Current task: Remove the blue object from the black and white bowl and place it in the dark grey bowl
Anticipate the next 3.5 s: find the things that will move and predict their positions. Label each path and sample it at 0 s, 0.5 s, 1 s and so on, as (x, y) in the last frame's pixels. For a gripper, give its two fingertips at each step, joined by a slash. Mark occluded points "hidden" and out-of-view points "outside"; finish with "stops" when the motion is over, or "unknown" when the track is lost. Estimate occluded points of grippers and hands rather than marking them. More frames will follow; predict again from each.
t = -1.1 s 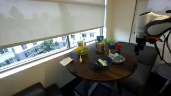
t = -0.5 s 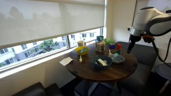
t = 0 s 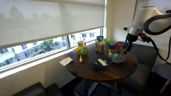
light blue block: (117, 57) (117, 57) (117, 57) (117, 57) (115, 53) (112, 50) (109, 54) (106, 57)
gripper: (124, 49)/(125, 54) (121, 51)/(124, 56) (118, 51)/(120, 56) (117, 55)/(118, 58) (116, 54)/(117, 57) (112, 42)/(113, 46) (106, 46)/(108, 49) (106, 55)/(108, 58)

